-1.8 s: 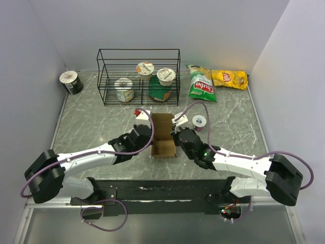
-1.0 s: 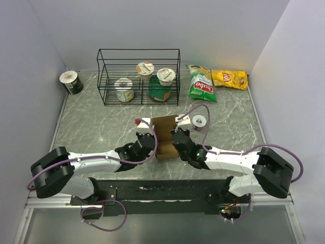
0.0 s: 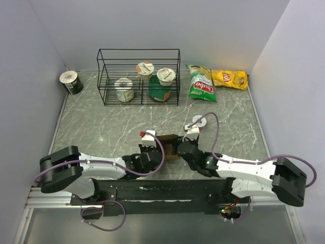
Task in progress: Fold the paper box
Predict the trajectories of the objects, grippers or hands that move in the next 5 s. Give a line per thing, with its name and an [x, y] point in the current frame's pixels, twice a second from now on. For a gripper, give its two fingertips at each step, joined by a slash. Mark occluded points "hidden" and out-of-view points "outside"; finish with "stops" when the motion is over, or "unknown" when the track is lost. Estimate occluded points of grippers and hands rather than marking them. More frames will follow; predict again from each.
robot's left gripper: [156, 146]/[156, 146] [155, 147]/[155, 147] [156, 146]/[156, 146] [158, 148]/[158, 148] [158, 148]/[158, 148] [151, 146]/[164, 152] [148, 145]/[163, 154] [144, 128]/[158, 132] [154, 140]/[166, 144] [157, 143]/[163, 145] [156, 141]/[165, 143]
robot's right gripper: [173, 142]/[186, 141] [182, 147]/[196, 142] [167, 139]/[182, 128] [169, 146]/[176, 132] [169, 145]/[170, 142] [171, 141]/[171, 141] [171, 142]/[171, 142] [169, 148]/[169, 148] [167, 159]/[172, 146] [163, 156]/[171, 141] [169, 143]/[180, 133]

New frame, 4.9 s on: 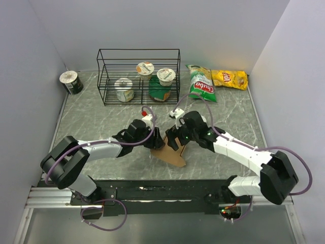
brown cardboard box: [171, 150] [171, 151] [171, 151] [173, 148] [174, 144] [175, 142] [175, 141] [175, 140] [176, 139] [178, 139] [174, 135]
robot's left gripper: [158, 142]/[164, 143] [144, 127]/[158, 129] [131, 127]/[145, 128] [130, 126]/[144, 127] [138, 134]/[149, 138] [148, 133]/[157, 138] [156, 127]/[163, 132] [156, 134]/[162, 139] [159, 141]/[161, 143] [162, 143]/[162, 143] [160, 141]/[160, 141]
robot's right gripper: [168, 144]/[179, 134] [168, 152]/[178, 138] [167, 155]/[176, 140] [167, 154]/[174, 140] [169, 147]/[174, 138] [171, 139]/[176, 132] [169, 135]/[178, 124] [176, 131]/[184, 124] [177, 130]/[184, 126] [176, 128]/[184, 122] [172, 124]/[181, 114]

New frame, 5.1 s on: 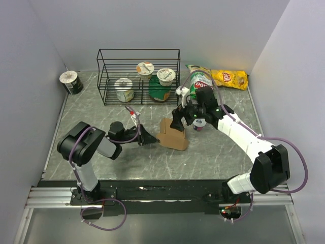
brown cardboard box: [173, 134] [164, 131] [158, 130] [152, 131] [153, 132] [151, 132] [151, 131] [151, 132] [157, 136] [166, 143] [166, 146]
robot's left gripper: [159, 141]/[159, 141] [156, 135]/[156, 135] [151, 135]/[151, 135] [149, 135]/[149, 135] [148, 136]/[148, 136] [148, 136]/[148, 136] [148, 137]/[148, 137] [148, 136]/[148, 136] [138, 127]/[147, 129] [127, 129]/[139, 129] [127, 131]/[139, 131]
robot's right gripper: [171, 126]/[179, 115] [165, 143]/[172, 129] [160, 143]/[167, 126] [158, 141]/[166, 124] [154, 142]/[162, 125] [152, 144]/[158, 127] [151, 141]/[158, 124] [153, 140]/[159, 126] [158, 146]/[162, 134] [165, 150]/[169, 139] [164, 154]/[167, 140]

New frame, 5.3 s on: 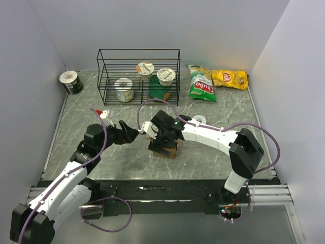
robot's left gripper: [126, 131]/[138, 131] [128, 130]/[140, 131] [128, 127]/[141, 130] [139, 132]/[150, 139] [141, 135]/[150, 143] [144, 135]/[152, 141] [148, 137]/[151, 140] [152, 136]/[153, 136] stops
robot's right gripper: [163, 154]/[167, 138] [161, 137]/[169, 120] [180, 126]/[194, 118] [180, 141]/[191, 133] [174, 147]/[183, 138] [177, 145]/[184, 140] [179, 145]/[182, 142] [179, 142]/[179, 142] stops

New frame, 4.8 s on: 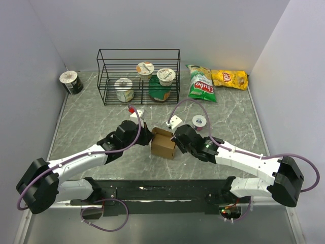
brown cardboard box: [164, 143] [164, 144] [164, 144] [165, 145] [166, 146] [166, 146] [166, 146] [167, 146] [167, 146] [169, 149] [169, 149]
robot's left gripper: [154, 135]/[154, 135] [152, 137]/[152, 137] [154, 138]/[154, 138] [152, 140]/[152, 140] [155, 141]/[155, 141] stops
robot's right gripper: [180, 141]/[180, 141] [180, 141]/[180, 141] [179, 141]/[179, 141] [178, 142]/[178, 142] [178, 143]/[178, 143] [179, 143]/[179, 143] [179, 142]/[179, 142] [179, 143]/[179, 143] [179, 144]/[179, 144] [180, 148]/[191, 146] [177, 146]/[191, 142]

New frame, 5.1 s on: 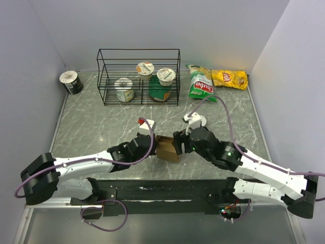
robot's left gripper: [157, 142]/[157, 142] [157, 142]/[157, 142] [157, 142]/[157, 142] [157, 143]/[157, 143] [146, 143]/[157, 147] [143, 136]/[155, 138] [149, 142]/[157, 143] [154, 143]/[158, 143] stops
robot's right gripper: [173, 142]/[187, 135] [168, 142]/[177, 132] [170, 142]/[172, 140] [169, 145]/[170, 144] [169, 145]/[170, 144] [168, 149]/[168, 148] [165, 152]/[167, 150] [162, 160]/[170, 149] [158, 160]/[170, 149] [172, 156]/[183, 157] [174, 151]/[183, 154]

